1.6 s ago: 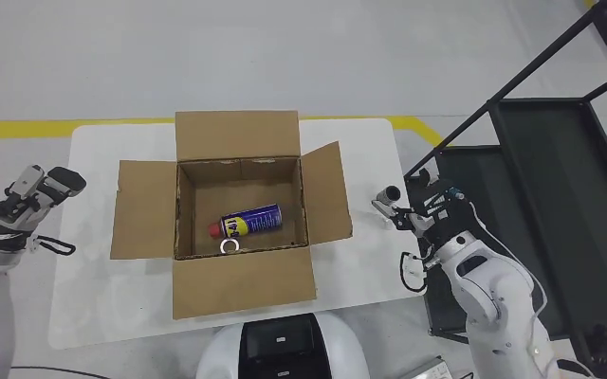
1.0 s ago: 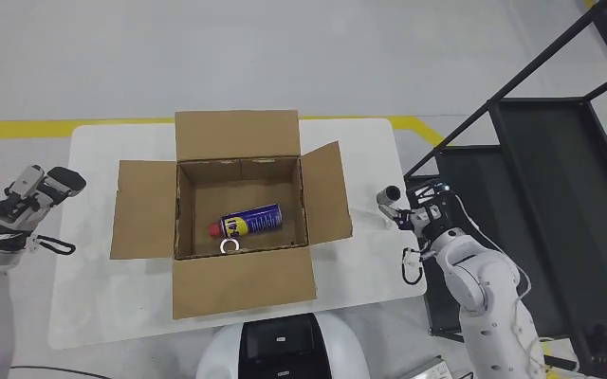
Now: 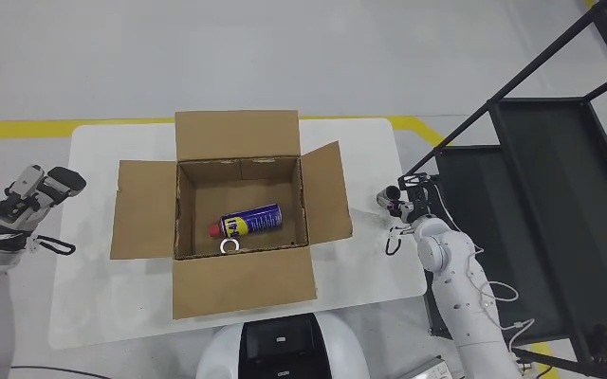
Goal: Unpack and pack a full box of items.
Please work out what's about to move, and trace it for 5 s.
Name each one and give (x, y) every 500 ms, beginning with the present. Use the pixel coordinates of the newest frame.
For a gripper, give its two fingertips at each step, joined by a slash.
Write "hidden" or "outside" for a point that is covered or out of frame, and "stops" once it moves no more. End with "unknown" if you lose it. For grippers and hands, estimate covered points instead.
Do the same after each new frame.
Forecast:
short metal tube: (389, 196) (386, 177) (383, 158) (379, 139) (316, 166) (265, 188) hidden hidden (238, 199) stops
robot's left gripper: (78, 169)/(33, 170) (78, 169)/(33, 170) (78, 169)/(33, 170) (78, 169)/(33, 170) (78, 169)/(33, 170) (78, 169)/(33, 170) (78, 169)/(33, 170) (78, 169)/(33, 170) (78, 169)/(33, 170) (68, 172)/(38, 166) (123, 184)/(106, 176)
robot's right gripper: (377, 199)/(421, 192) (370, 195)/(412, 190) (382, 186)/(398, 184) (370, 141)/(393, 131) (265, 180)/(281, 162) (257, 193)/(271, 175) (241, 189)/(253, 170) (225, 205)/(233, 188) (223, 210)/(239, 177) (203, 207)/(227, 155) (250, 198)/(288, 145)

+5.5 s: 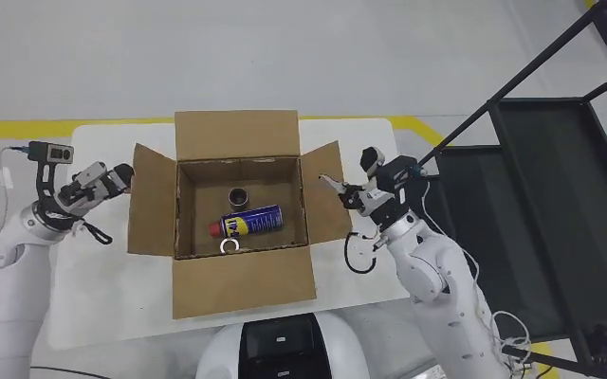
cardboard box: (240, 209) (240, 209) (238, 210) (237, 210) (237, 210) (237, 210) (237, 210) (237, 203) (237, 195) stops
robot's left gripper: (141, 170)/(99, 167) (199, 186)/(177, 185) (198, 192)/(186, 194) (198, 196)/(197, 204) (185, 183)/(170, 188) (169, 172)/(156, 177) (143, 169)/(131, 168) (145, 166)/(136, 165) (147, 170)/(132, 175) (192, 228)/(183, 238) (190, 228)/(183, 238)
robot's right gripper: (318, 179)/(367, 150) (313, 195)/(345, 179) (241, 222)/(272, 189) (239, 227)/(272, 186) (236, 235)/(268, 182) (262, 234)/(279, 199) (313, 266)/(325, 262) (293, 284)/(289, 283) (289, 230)/(281, 235) (285, 208)/(286, 206) (294, 175)/(302, 167)

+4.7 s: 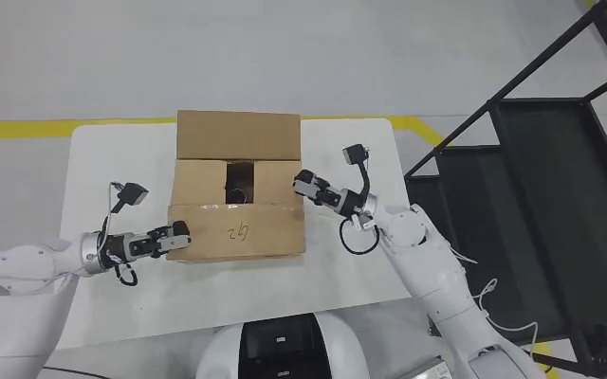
cardboard box: (237, 195) (237, 195) (237, 195) (237, 195) (234, 208) stops
clear tape strip: (347, 215) (347, 215) (347, 215) (347, 215) (345, 211) (345, 211) (345, 211) (345, 211) (345, 211) (345, 211) (346, 196)
robot's left gripper: (191, 232)/(187, 242) (190, 228)/(184, 238) (192, 231)/(189, 240) (189, 232)/(187, 242) (191, 229)/(188, 240) (191, 208)/(192, 212) (191, 209)/(186, 213) (188, 189)/(179, 186) (186, 201)/(185, 195) (188, 201)/(188, 198) (188, 203)/(190, 200)
robot's right gripper: (294, 185)/(296, 179) (295, 175)/(302, 167) (300, 131)/(315, 140) (285, 119)/(293, 130) (285, 153)/(283, 150) (287, 169)/(292, 163) (304, 178)/(305, 168) (322, 189)/(321, 184) (326, 207)/(325, 215) (322, 197)/(315, 220) (335, 179)/(319, 197)

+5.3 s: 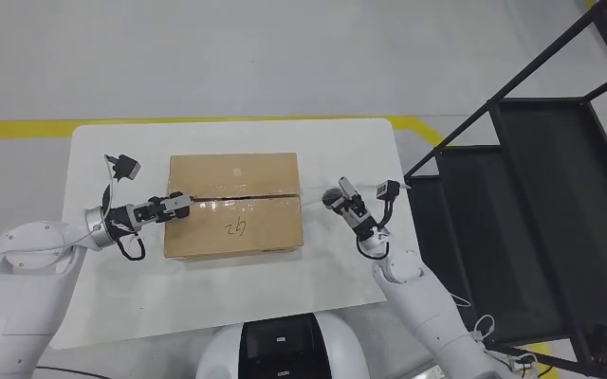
clear tape strip: (353, 191) (358, 191) (338, 187) (329, 186) (320, 185) (299, 190) (279, 198) (268, 201) (251, 204) (245, 203) (238, 202)
robot's left gripper: (188, 203)/(190, 200) (188, 203)/(191, 200) (187, 205)/(192, 201) (183, 200)/(186, 191) (185, 201)/(191, 192) (187, 203)/(194, 195) (188, 203)/(194, 195) (187, 201)/(191, 193) (148, 179)/(132, 166) (131, 186)/(109, 174) (125, 187)/(102, 174)
robot's right gripper: (342, 178)/(326, 192) (346, 181)/(335, 190) (332, 178)/(331, 179) (328, 178)/(328, 178) (321, 177)/(321, 177) (276, 193)/(276, 193) (261, 201)/(261, 200) (243, 211)/(263, 193) (217, 223)/(240, 204) (188, 217)/(215, 195) (164, 208)/(194, 186)

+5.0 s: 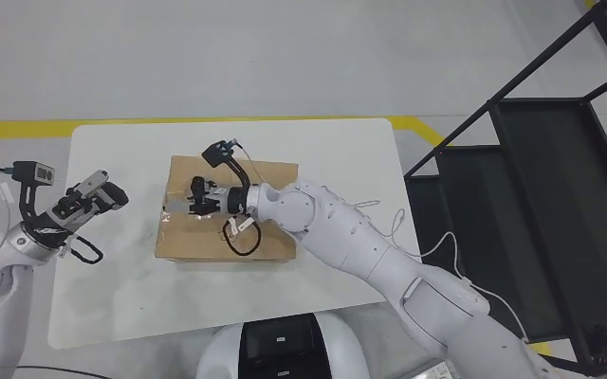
clear tape strip: (238, 202) (240, 200) (240, 200) (240, 200) (239, 199) (236, 197) (233, 197) (233, 199) (229, 200) (219, 199) (214, 199)
robot's left gripper: (125, 187)/(102, 174) (138, 187)/(117, 175) (141, 184)/(126, 173) (138, 186)/(125, 174) (136, 187)/(122, 176) (136, 187)/(122, 177) (136, 187)/(122, 177) (139, 183)/(128, 174) stops
robot's right gripper: (164, 208)/(194, 186) (178, 189)/(208, 161) (216, 215)/(227, 167) (208, 207)/(222, 167) (200, 199)/(206, 181) (196, 185)/(196, 184) (194, 177)/(196, 173) (204, 212)/(216, 161) (198, 216)/(206, 173) (196, 194)/(196, 193) (192, 191)/(193, 190)

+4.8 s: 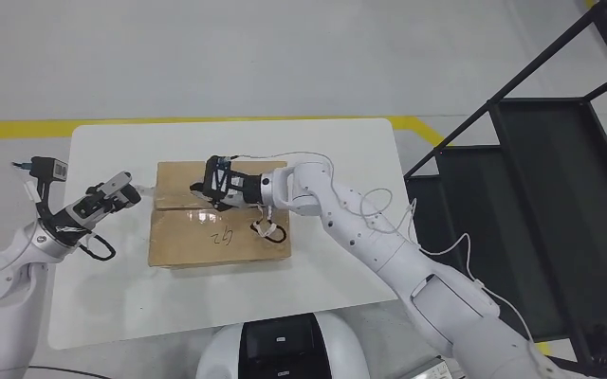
robot's left gripper: (138, 185)/(126, 176) (142, 184)/(131, 176) (135, 185)/(123, 176) (136, 186)/(123, 176) (136, 184)/(122, 176) (151, 179)/(131, 178) (180, 189)/(171, 183) (224, 205)/(226, 206) (237, 202)/(247, 196) (209, 200)/(215, 191) (161, 197)/(159, 183)
robot's right gripper: (191, 192)/(191, 191) (193, 201)/(193, 200) (187, 204)/(187, 203) (184, 201)/(184, 200) (176, 223)/(184, 174) (185, 194)/(207, 147) (225, 210)/(256, 182) (294, 196)/(304, 180) (328, 187)/(325, 178) (335, 188)/(327, 176) (342, 183)/(333, 171)

